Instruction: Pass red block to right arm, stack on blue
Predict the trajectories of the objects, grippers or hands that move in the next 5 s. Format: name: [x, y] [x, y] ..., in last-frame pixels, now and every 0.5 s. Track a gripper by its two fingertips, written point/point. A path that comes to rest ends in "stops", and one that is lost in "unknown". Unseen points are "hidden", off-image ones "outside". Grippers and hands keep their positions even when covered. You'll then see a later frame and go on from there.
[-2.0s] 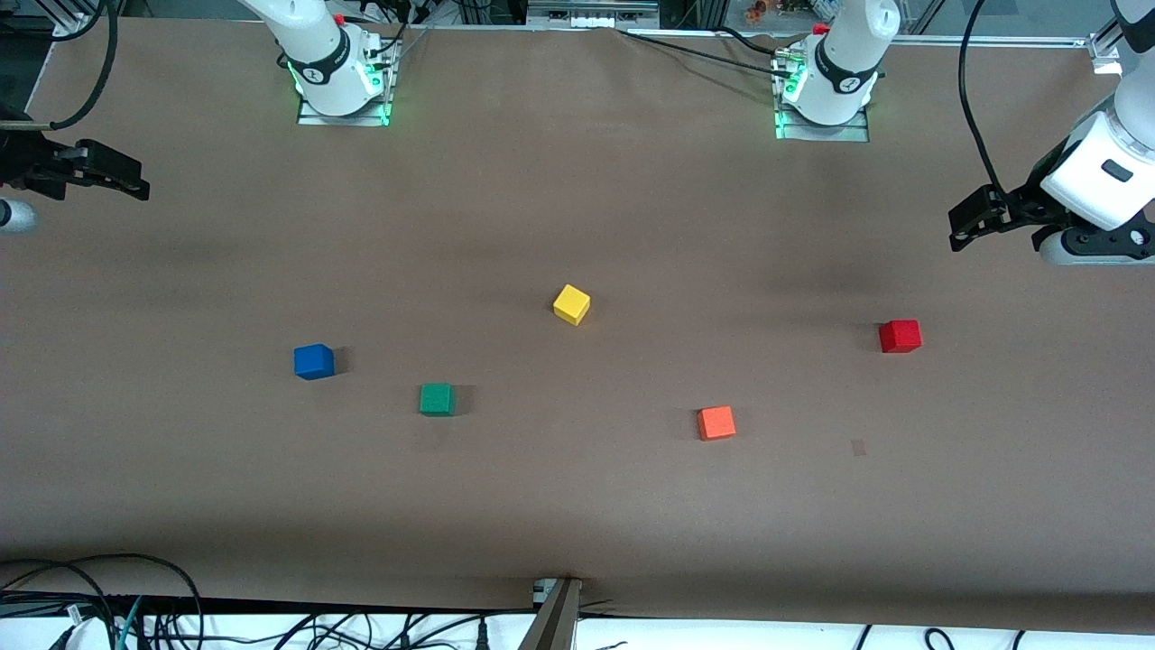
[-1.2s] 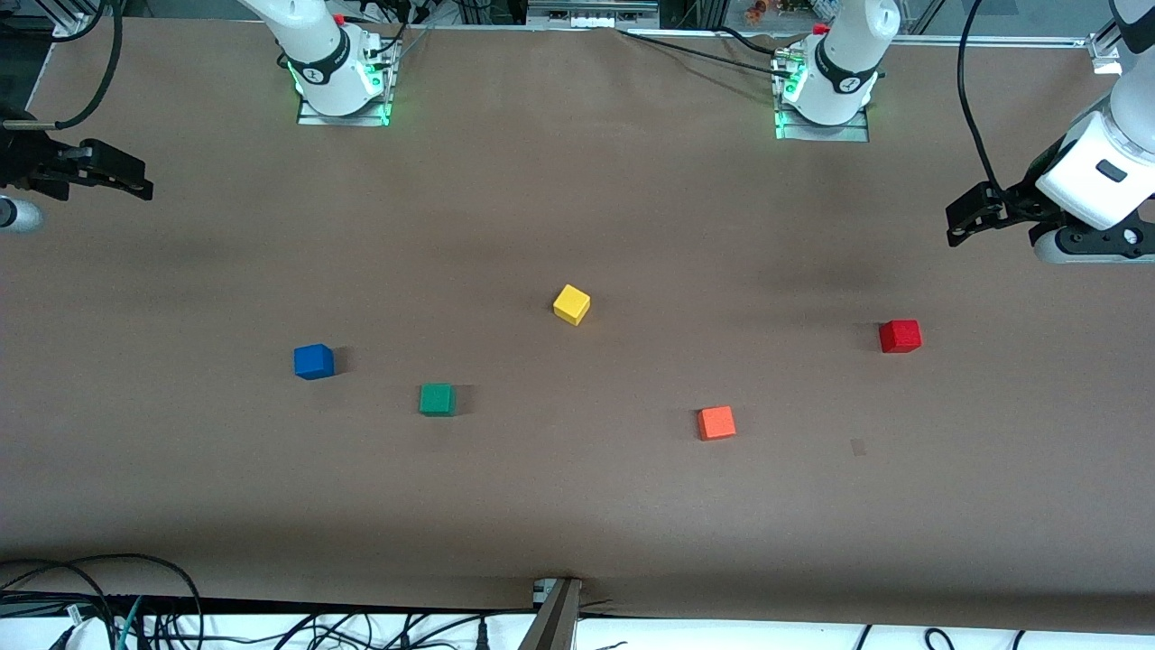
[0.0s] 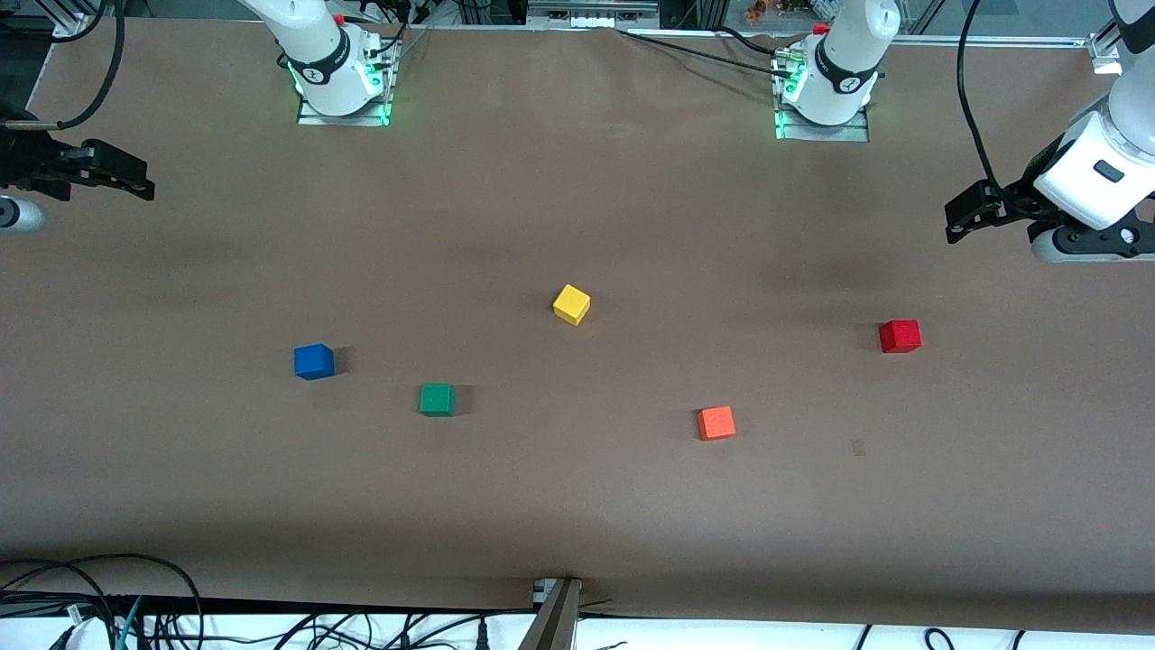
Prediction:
red block: [901, 336] [901, 336] [901, 336] [901, 336] [901, 336] [901, 338] [905, 347] [909, 356] [903, 365] [856, 376] [766, 369]
robot's left gripper: [950, 235]/[1025, 235] [937, 244]/[1006, 242] [917, 274]/[977, 269] [912, 321]/[964, 319] [886, 335]/[935, 337] [874, 334]/[922, 336] [874, 331]/[915, 334] [888, 337]/[916, 341] [894, 354]/[921, 368] [854, 364]/[873, 388] [766, 359]/[776, 388]
robot's right gripper: [72, 194]/[149, 193] [73, 195]/[149, 194] [74, 197]/[151, 196] [79, 200]/[155, 198] [85, 201]/[161, 199] [86, 202]/[162, 199] [86, 202]/[162, 200] [86, 203]/[162, 201] [86, 204]/[162, 202] [93, 210]/[168, 208] [117, 223]/[189, 220]

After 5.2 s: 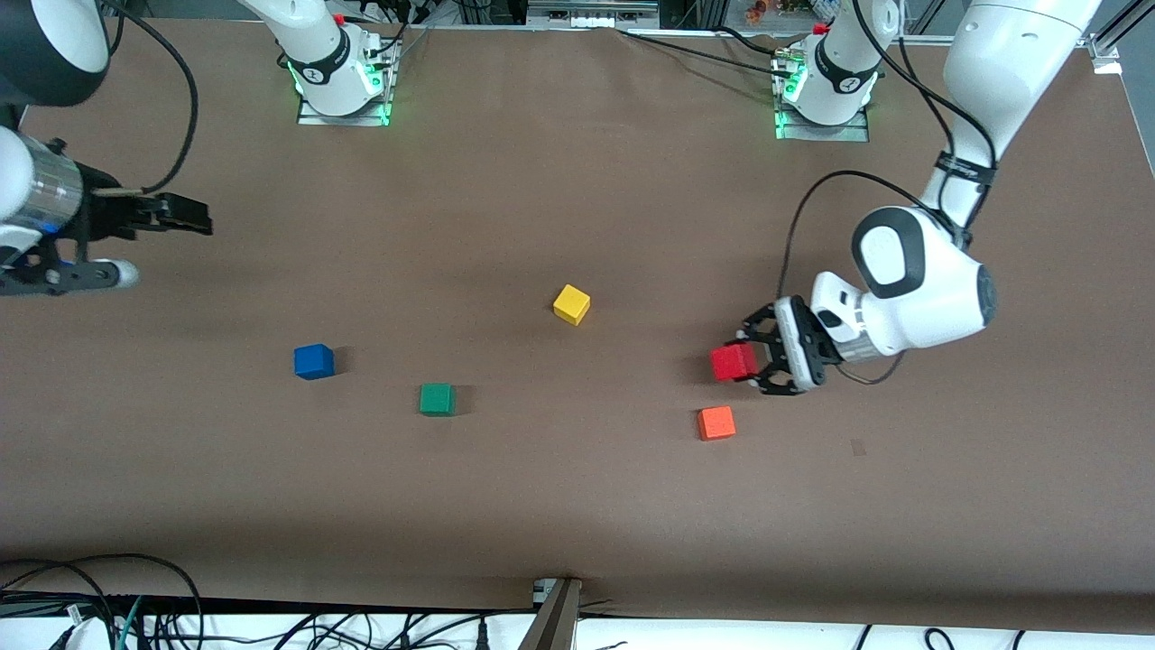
red block: [733, 363] [662, 324] [612, 305] [579, 301] [554, 312] [545, 317] [535, 319] [529, 316] [527, 318] [515, 322] [446, 343]
robot's left gripper: [730, 349]/[739, 379] [652, 306]/[653, 339] [606, 294]/[608, 329] [573, 289]/[576, 323] [548, 302]/[553, 336] [537, 304]/[543, 339] [530, 306]/[536, 341] [523, 304]/[530, 338] [522, 306]/[529, 341] [528, 298]/[541, 355] [556, 318]/[574, 377]
robot's right gripper: [137, 233]/[207, 228] [266, 281]/[315, 271] [384, 317]/[406, 315] [447, 335]/[449, 335] [499, 350]/[499, 348] [524, 350]/[525, 347] [523, 345]/[522, 342] [526, 329]/[527, 325] [532, 327]/[532, 325] [522, 330]/[523, 327] [443, 355]/[452, 348]

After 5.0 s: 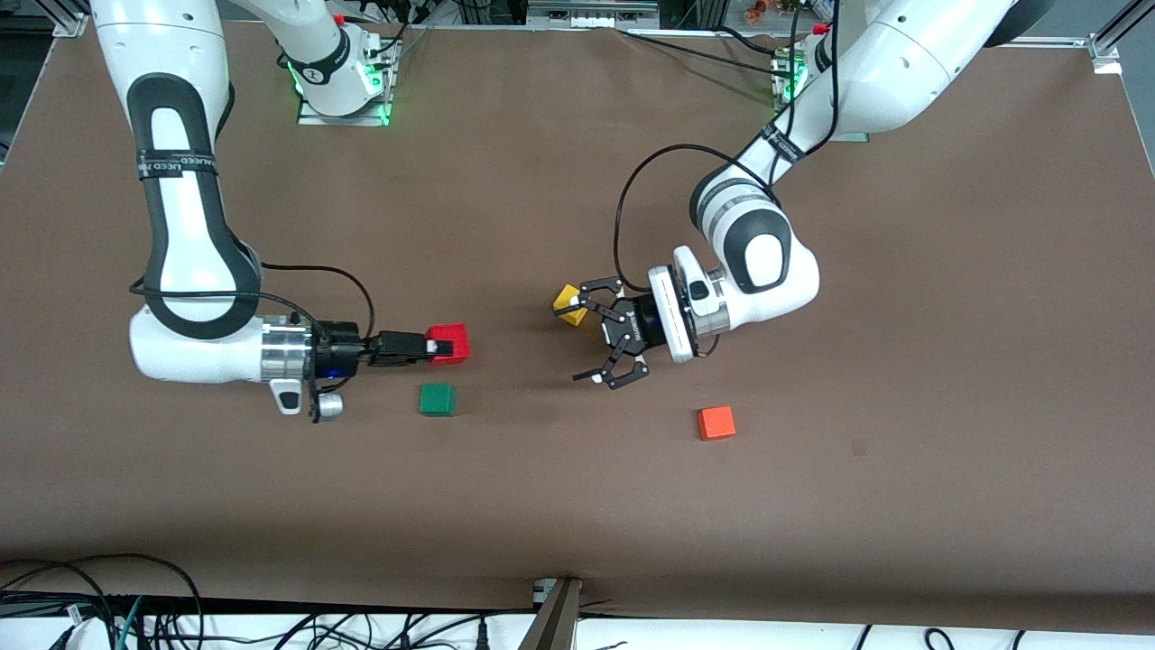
red block: [448, 343] [351, 354] [326, 357] [301, 360] [281, 355] [290, 352] [301, 352] stops
robot's left gripper: [556, 318]/[573, 376] [598, 331]/[612, 390] [653, 315]/[657, 377] [718, 283]/[716, 344] [767, 260]/[776, 315] [792, 253]/[823, 296] [836, 258]/[893, 287] [896, 261]/[966, 287] [966, 259]/[1047, 272] [954, 236]/[1031, 236] [957, 232]/[1033, 231]
robot's right gripper: [445, 354]/[453, 348] [336, 366]/[358, 357] [273, 372]/[302, 363] [273, 369]/[305, 363] [264, 364]/[296, 360] [280, 362]/[310, 360] stops

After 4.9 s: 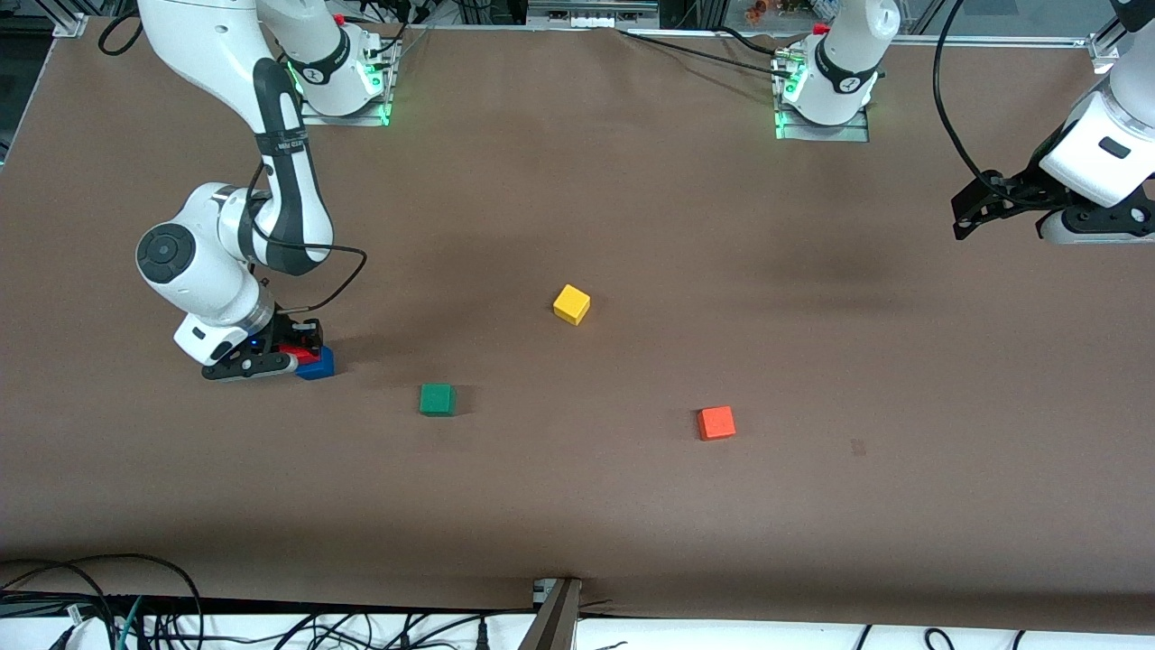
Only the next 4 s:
robot's right gripper: [284, 357]/[314, 353] [284, 357]/[313, 353] [284, 358]/[314, 354] [284, 359]/[314, 355] [282, 362]/[315, 358] [276, 365]/[326, 357] [251, 347]/[303, 337] [233, 331]/[287, 322] [203, 292]/[264, 284]

